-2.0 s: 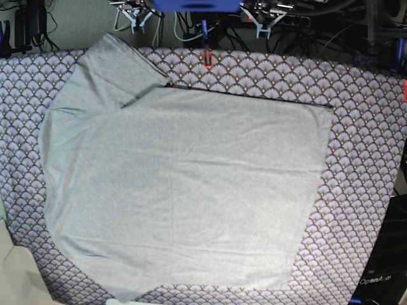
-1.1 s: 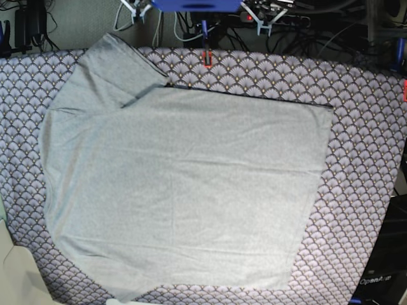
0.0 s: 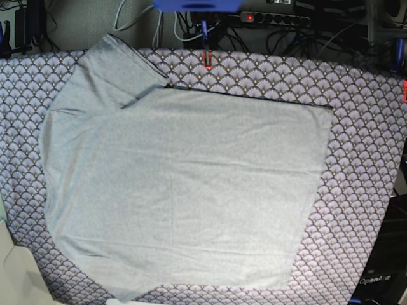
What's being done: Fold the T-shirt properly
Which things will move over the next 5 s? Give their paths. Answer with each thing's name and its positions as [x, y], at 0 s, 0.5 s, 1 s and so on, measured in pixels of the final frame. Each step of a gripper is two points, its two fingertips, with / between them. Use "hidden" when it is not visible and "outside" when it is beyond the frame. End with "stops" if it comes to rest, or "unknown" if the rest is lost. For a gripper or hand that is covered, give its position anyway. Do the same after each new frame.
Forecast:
robot's left gripper: [268, 1]/[268, 1] outside outside [316, 16]/[315, 16] [342, 84]/[340, 84] [349, 111]/[336, 113] [338, 113]/[326, 115] [323, 121]/[310, 122] [318, 119]/[317, 120] [321, 117]/[320, 117] [321, 117]/[320, 117]
robot's right gripper: outside outside outside [66, 19]/[64, 19] [84, 57]/[79, 57] [79, 66]/[72, 67] [79, 66]/[73, 66] [79, 66]/[73, 67] [83, 67]/[76, 67] [88, 74]/[76, 73] [90, 79]/[78, 78]

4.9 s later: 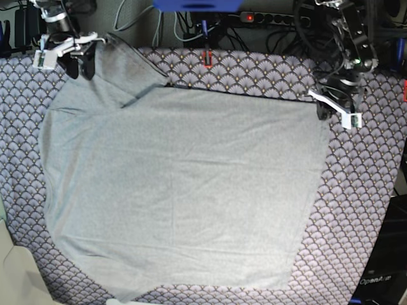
grey T-shirt: [176, 178] [176, 178] [176, 178] [176, 180] [176, 190] [176, 204] [176, 217] [176, 220] [176, 221] [176, 224] [176, 225]
robot's left gripper: [321, 117]/[320, 117] [322, 117]/[321, 118] [322, 118]/[321, 118] [322, 118]/[321, 118] [329, 135]/[328, 135] [330, 171]/[329, 171] [317, 200]/[316, 200] [312, 222]/[311, 222] [312, 234]/[311, 234] [311, 236]/[310, 236] [309, 229]/[299, 232]
robot's right gripper: [92, 78]/[79, 77] [79, 80]/[67, 77] [90, 71]/[79, 69] [92, 71]/[91, 71] [77, 103]/[76, 103] [59, 157]/[58, 157] [63, 197]/[62, 197] [71, 213]/[70, 213] [72, 221]/[71, 221] [74, 231]/[73, 231] [79, 232]/[69, 231]

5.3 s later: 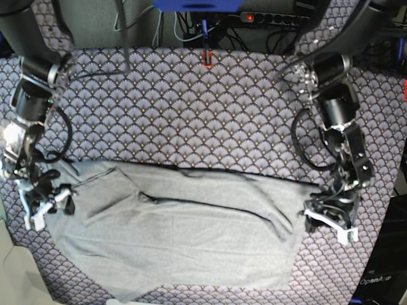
grey T-shirt: [176, 225] [176, 225] [176, 225] [176, 225] [176, 225] [176, 225] [176, 225] [176, 225] [176, 222] [179, 210] [182, 198]
robot's left gripper: [322, 228]/[306, 231] [324, 185]/[309, 188] [315, 183]/[301, 186] [316, 188]/[302, 193] [314, 190]/[301, 195] [302, 195]/[299, 196] [301, 193]/[300, 194] [304, 193]/[304, 193] [309, 192]/[308, 192] [315, 189]/[314, 189] [327, 166]/[326, 166]
robot's right gripper: [75, 215]/[60, 214] [72, 173]/[55, 174] [62, 171]/[46, 171] [62, 170]/[47, 169] [63, 164]/[47, 163] [59, 159]/[44, 159] [59, 157]/[44, 157] [60, 156]/[45, 156] [53, 159]/[51, 159] [52, 144]/[50, 144] [53, 127]/[51, 128]

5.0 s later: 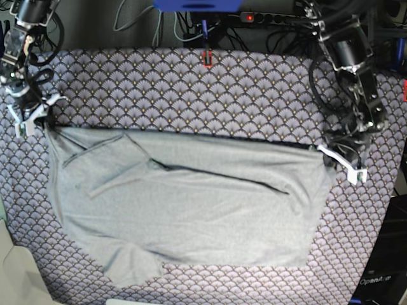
grey T-shirt: [182, 198] [183, 173] [185, 150] [186, 146] [187, 144] [191, 143] stops
robot's left gripper: [327, 166]/[326, 166] [335, 138]/[334, 138] [340, 104]/[340, 104] [341, 94]/[340, 94] [341, 93]/[340, 93] [346, 91]/[346, 91] [355, 91]/[332, 91] [358, 96]/[335, 96] [359, 100]/[336, 100] [358, 102]/[333, 103] [358, 104]/[333, 105]
robot's right gripper: [53, 127]/[51, 128] [40, 102]/[38, 103] [36, 77]/[33, 77] [37, 75]/[34, 75] [38, 73]/[33, 73] [10, 73]/outside [26, 73]/[14, 69] [54, 69]/[52, 69] [43, 83]/[38, 83] [22, 95]/[15, 94] [82, 74]/[70, 76]

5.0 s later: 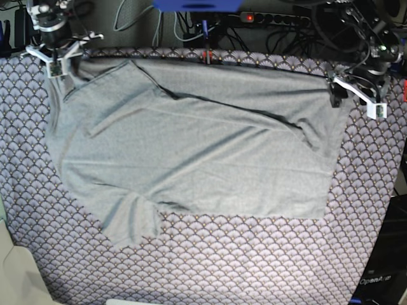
robot's left gripper: [358, 104]/[333, 105] [358, 104]/[332, 105] [358, 104]/[332, 105] [358, 104]/[332, 104] [355, 102]/[330, 103] [355, 102]/[330, 102] [353, 102]/[328, 103] [353, 102]/[328, 103] [353, 102]/[328, 103] [354, 106]/[329, 107] [372, 139]/[346, 140]
robot's right gripper: [82, 74]/[70, 76] [103, 72]/[86, 77] [113, 64]/[97, 69] [116, 69]/[100, 75] [115, 81]/[99, 87] [115, 89]/[108, 92] [107, 96]/[105, 96] [100, 115]/[98, 116] [101, 138]/[99, 139] [105, 163]/[103, 164] [94, 180]/[92, 181]

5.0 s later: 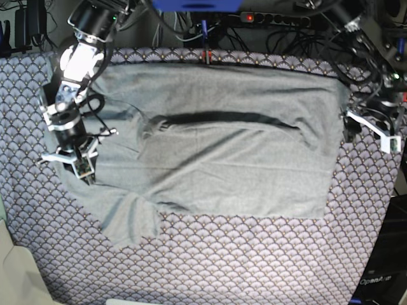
robot's left gripper: [372, 139]/[346, 140] [357, 189]/[330, 189] [328, 215]/[304, 220] [322, 222]/[299, 227] [327, 215]/[304, 221] [322, 208]/[300, 215] [310, 210]/[310, 210] [315, 217]/[314, 217] [311, 214]/[310, 214] [308, 206]/[307, 207] [310, 206]/[309, 206]
robot's right gripper: [94, 180]/[92, 181] [93, 206]/[89, 208] [86, 198]/[67, 205] [77, 188]/[58, 193] [73, 179]/[55, 184] [70, 178]/[51, 182] [69, 177]/[51, 181] [63, 181]/[43, 184] [75, 186]/[53, 189] [86, 188]/[65, 191] [76, 185]/[75, 186]

